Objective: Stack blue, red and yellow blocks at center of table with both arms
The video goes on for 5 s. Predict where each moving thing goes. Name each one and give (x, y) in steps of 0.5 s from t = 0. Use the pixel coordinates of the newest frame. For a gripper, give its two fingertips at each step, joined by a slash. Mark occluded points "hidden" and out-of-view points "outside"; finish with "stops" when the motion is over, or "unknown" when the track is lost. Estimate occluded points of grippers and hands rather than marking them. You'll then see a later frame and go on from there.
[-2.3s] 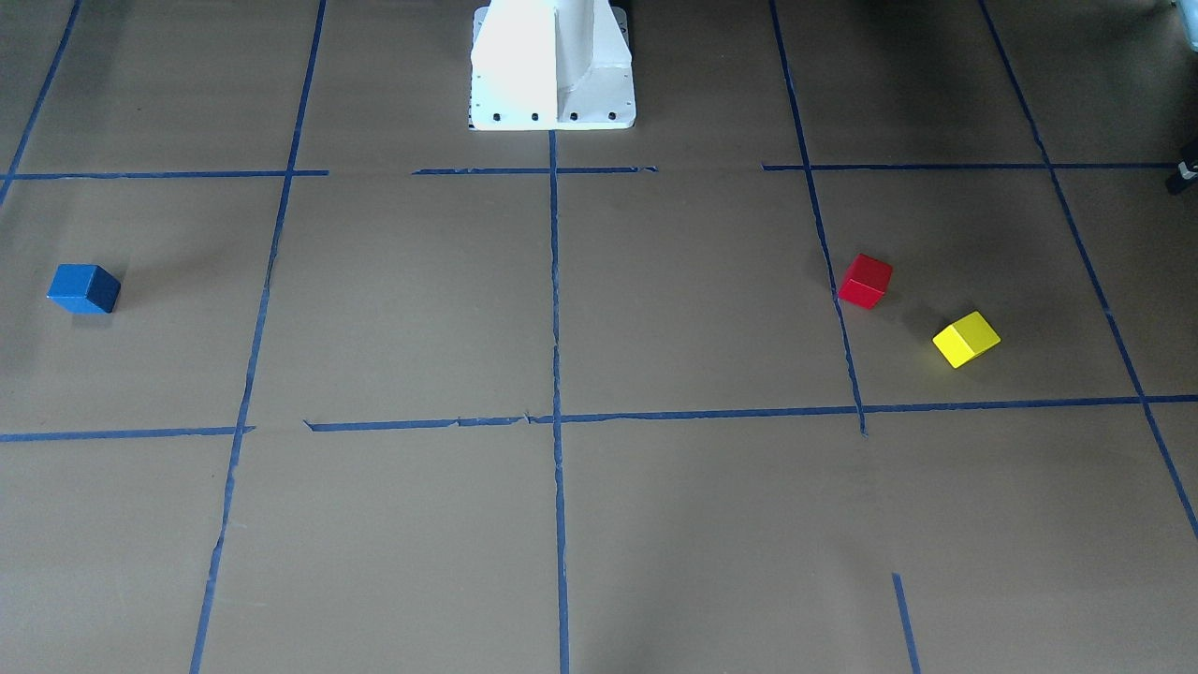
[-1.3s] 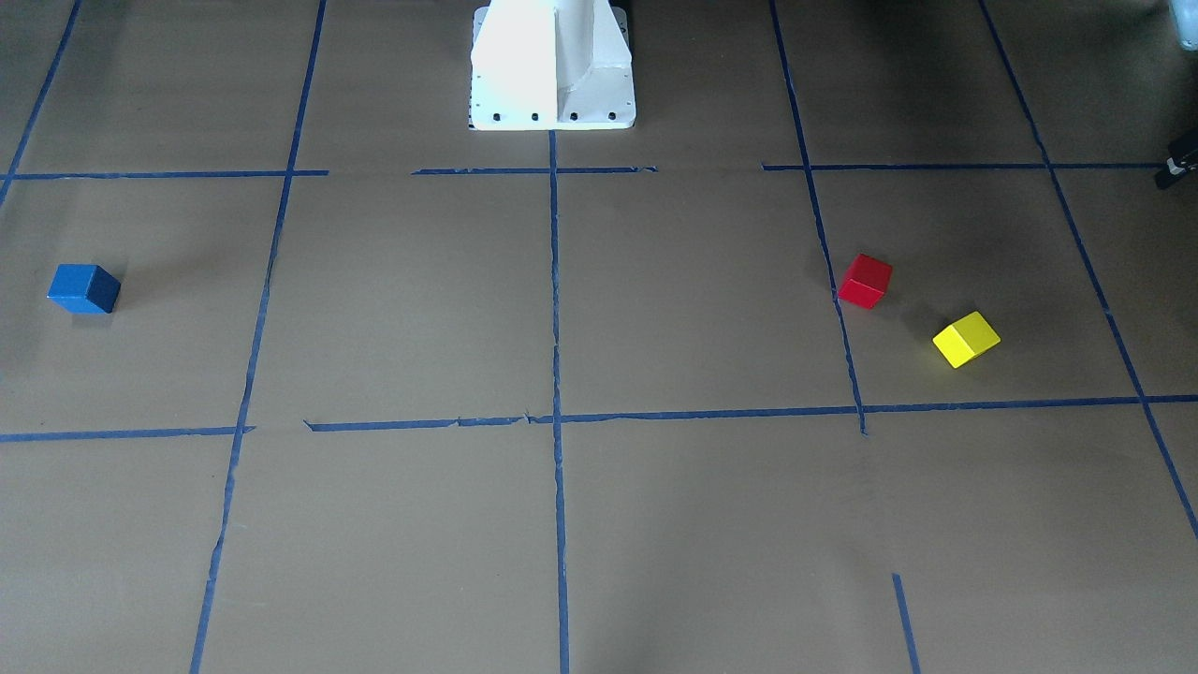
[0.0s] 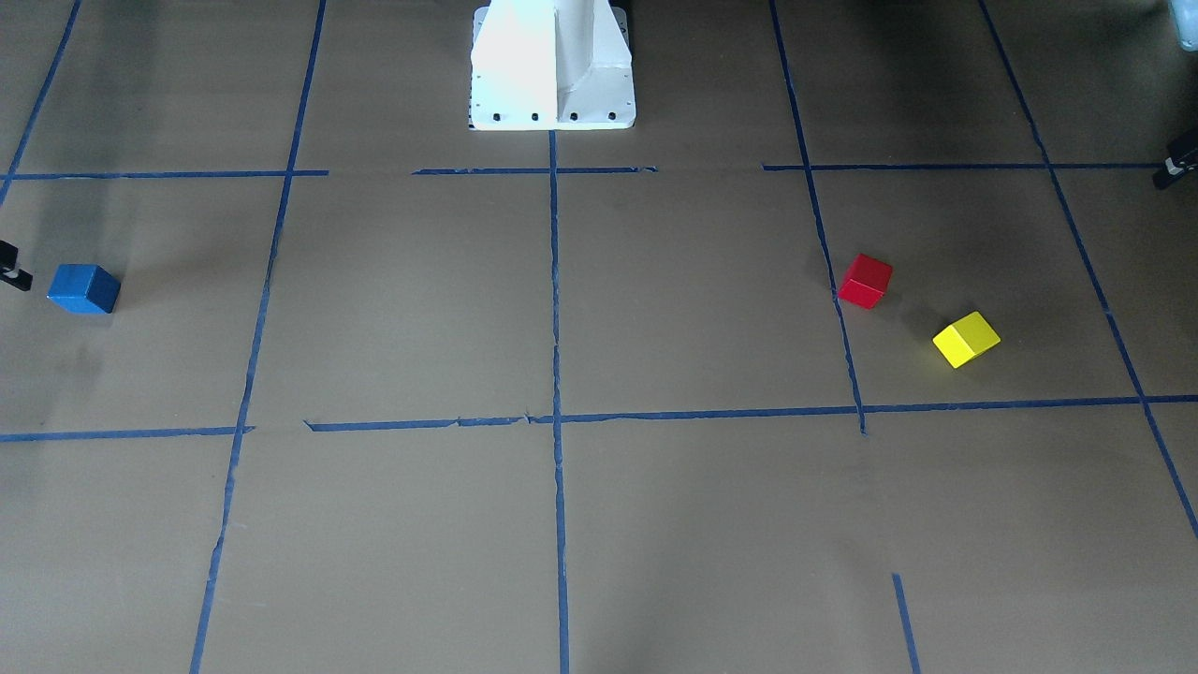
blue block: (84, 288) (84, 288) (84, 288) (112, 295) (196, 316) (281, 337) (395, 328) (526, 304) (566, 300) (561, 307) (560, 309)
robot's left gripper: outside/(1157, 183) outside/(1157, 183) outside/(1156, 181) outside/(1156, 180) outside/(1157, 181) outside/(1158, 183) outside/(1158, 186) outside/(1158, 185) outside/(1157, 183) outside/(1157, 182) (1195, 209)/(1127, 189)
robot's right gripper: (17, 285)/outside (76, 291)/(10, 303) (99, 287)/(34, 297) (102, 283)/(47, 292) (125, 288)/(88, 294) (268, 331)/(225, 335) (457, 310)/(416, 309) (576, 284)/(538, 280) (584, 299)/(548, 295) (577, 305)/(541, 300) (581, 305)/(535, 298)

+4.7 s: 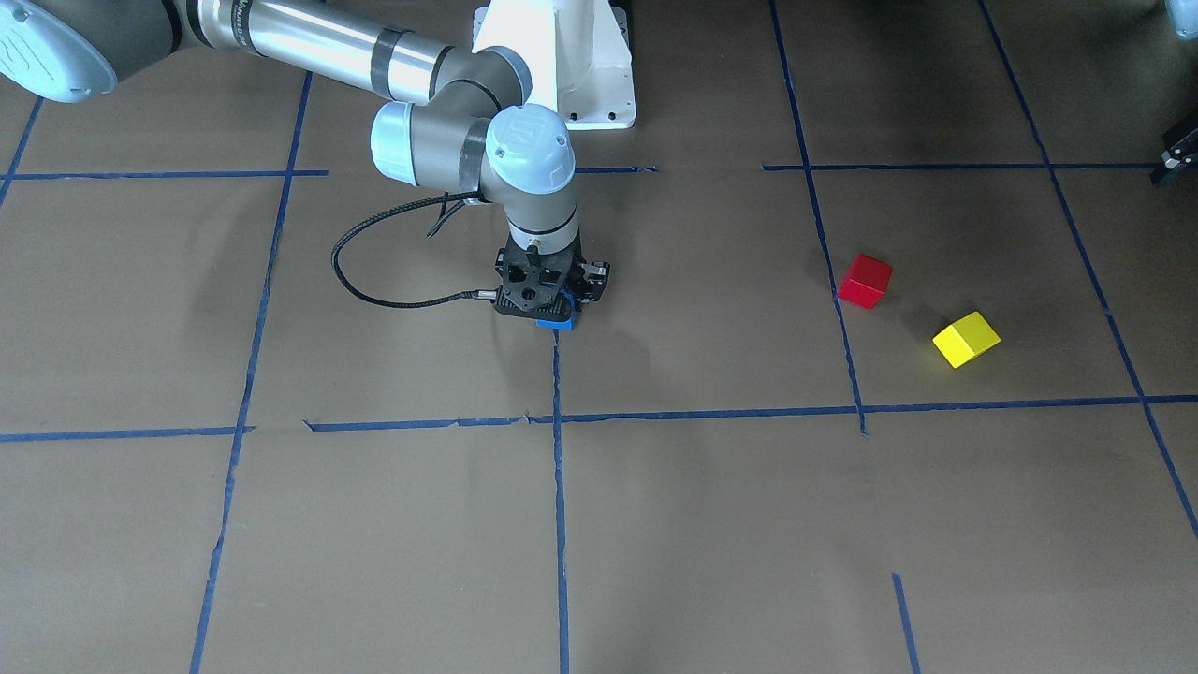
red block: (865, 281) (865, 281) (865, 281) (865, 281) (865, 281) (865, 281) (828, 280) (717, 276) (606, 271) (590, 278) (574, 285)
robot's left gripper: outside/(1156, 182) (1159, 219)/(1093, 199) (1035, 258)/(971, 239) (920, 277)/(860, 250) (900, 283)/(842, 257) (892, 291)/(838, 266) (857, 293)/(824, 276) (760, 296)/(723, 281) (632, 275)/(592, 265) (579, 284)/(539, 278) (577, 289)/(537, 286)
robot's right gripper: (576, 307)/(540, 302) (586, 299)/(531, 292) (546, 272)/(480, 269) (466, 256)/(398, 256) (454, 257)/(386, 257) (452, 258)/(384, 258) (449, 259)/(381, 259) (396, 259)/(327, 259) (325, 268)/(254, 269) stops

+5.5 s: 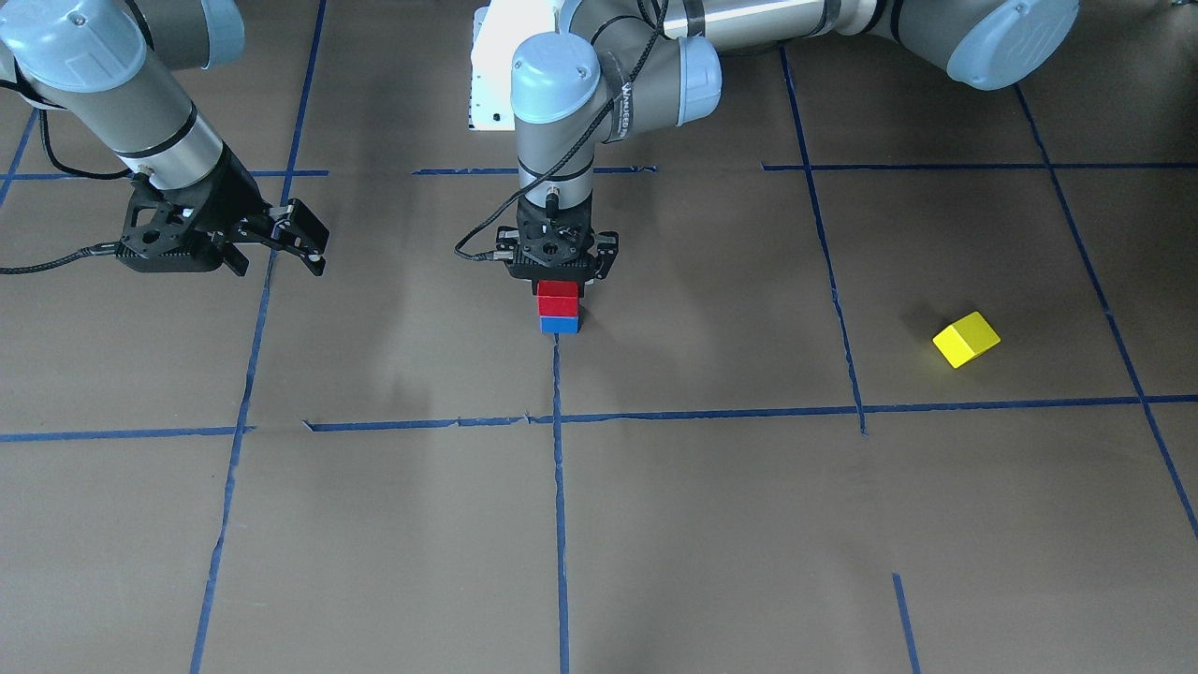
robot's left gripper: (577, 297)/(538, 296) (578, 298)/(538, 296) (580, 298)/(535, 296) (595, 288)/(525, 283) (718, 271)/(643, 261) (934, 284)/(858, 284) (1023, 297)/(956, 309) (1028, 302)/(971, 324) (1020, 322)/(971, 346) (1006, 321)/(958, 345) (989, 320)/(942, 342)

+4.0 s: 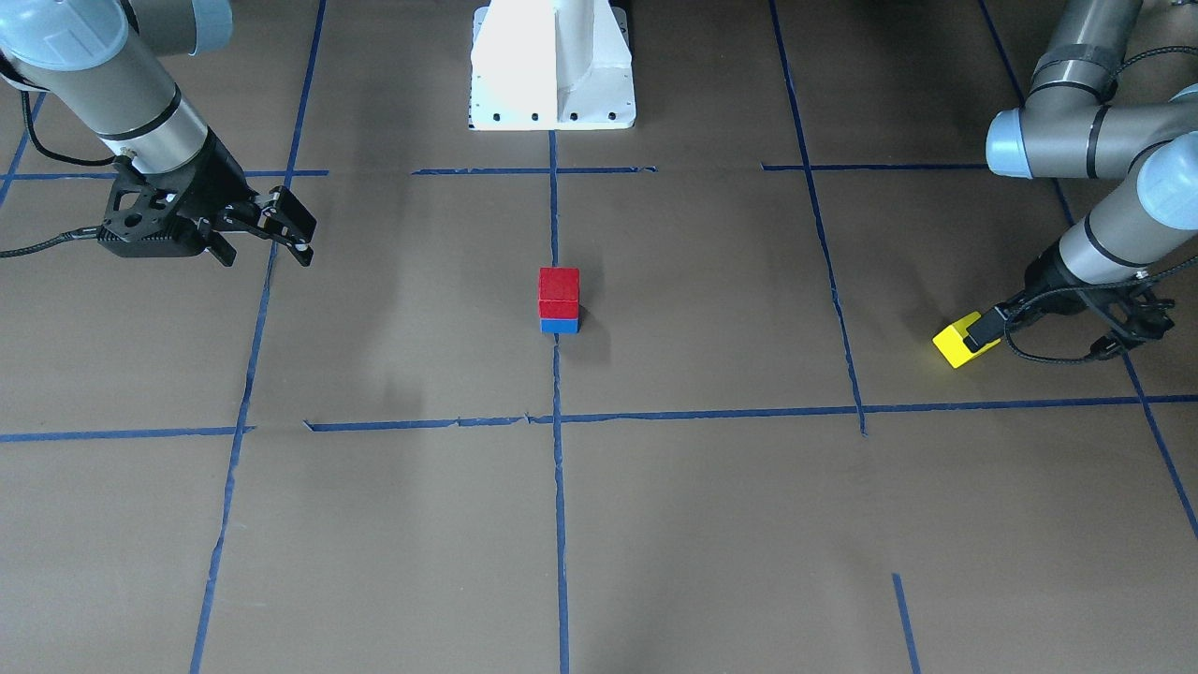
yellow block: (966, 339) (966, 339) (966, 339) (932, 333) (829, 314) (727, 295) (646, 281) (608, 277) (570, 273) (558, 271) (558, 271)
robot's left gripper: (1020, 322)/(971, 346) (1006, 321)/(958, 345) (989, 320)/(942, 342) (979, 329)/(941, 345) (943, 348)/(912, 357) (798, 328)/(762, 329) (643, 268)/(601, 265) (578, 264)/(535, 262) stops
robot's right gripper: (305, 261)/(233, 261) (305, 260)/(233, 261) (305, 260)/(233, 261) (305, 259)/(234, 260) (305, 254)/(233, 256) (268, 248)/(195, 250) (206, 254)/(129, 258) (189, 258)/(112, 262) stops

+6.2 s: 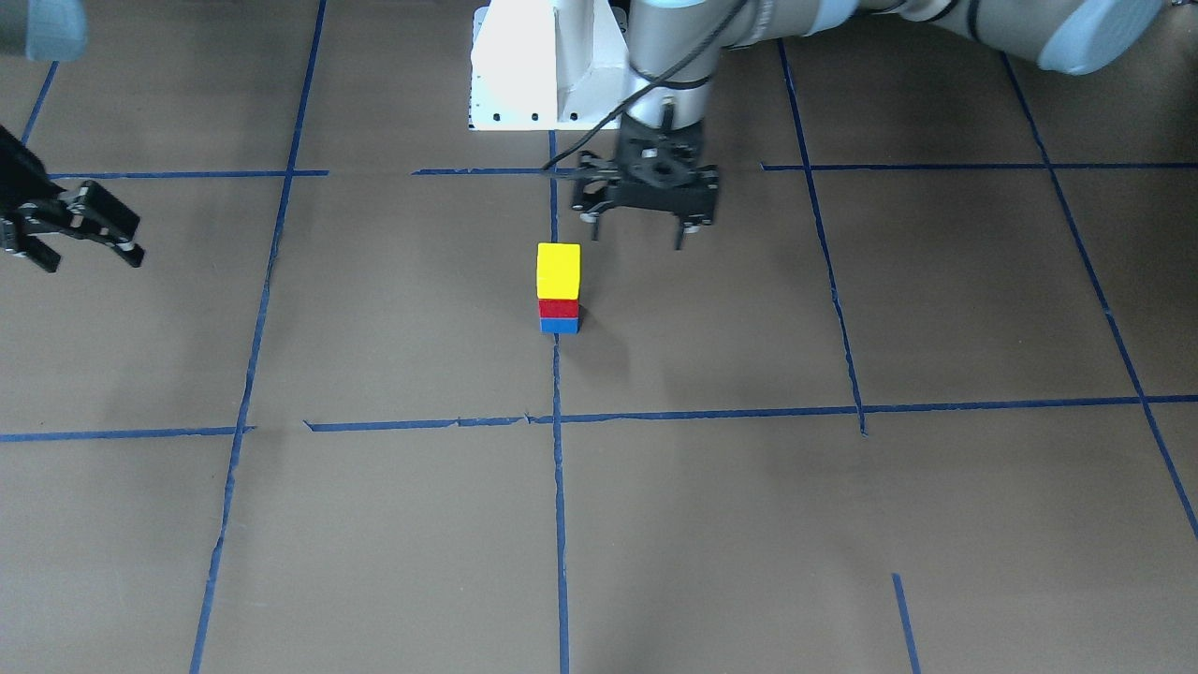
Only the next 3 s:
robot's left gripper: (714, 246)/(639, 236) (954, 246)/(876, 231) outside/(1128, 220) outside outside stops
robot's right gripper: (104, 261)/(24, 267) outside outside stops

